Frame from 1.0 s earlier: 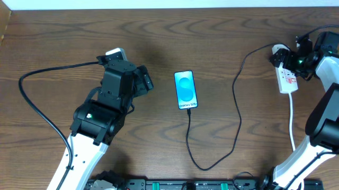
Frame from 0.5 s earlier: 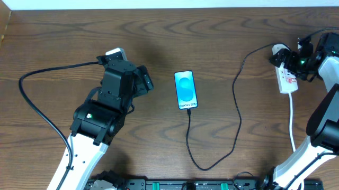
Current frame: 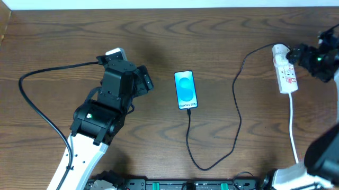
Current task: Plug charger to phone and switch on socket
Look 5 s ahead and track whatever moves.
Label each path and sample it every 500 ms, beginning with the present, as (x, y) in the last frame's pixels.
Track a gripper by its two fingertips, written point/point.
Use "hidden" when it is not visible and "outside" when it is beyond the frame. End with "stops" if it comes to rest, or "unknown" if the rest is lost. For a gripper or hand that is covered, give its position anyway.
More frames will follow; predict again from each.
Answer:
robot's left gripper: (121, 77)/(145, 70) (121, 77)/(144, 70) (121, 77)/(144, 70) (116, 76)/(141, 69) (102, 100)/(126, 92) (86, 109)/(106, 99) (87, 109)/(104, 100) (93, 110)/(114, 105) (94, 110)/(116, 105) stops
robot's right gripper: (291, 55)/(315, 67) (304, 58)/(333, 71) stops

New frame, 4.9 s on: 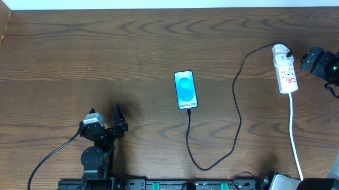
robot's right gripper: (305, 58)/(334, 71) (305, 58)/(334, 71) (281, 53)/(309, 62) (249, 86)/(272, 89) (248, 103)/(271, 106) (253, 107)/(278, 111) (254, 106)/(284, 106) stops

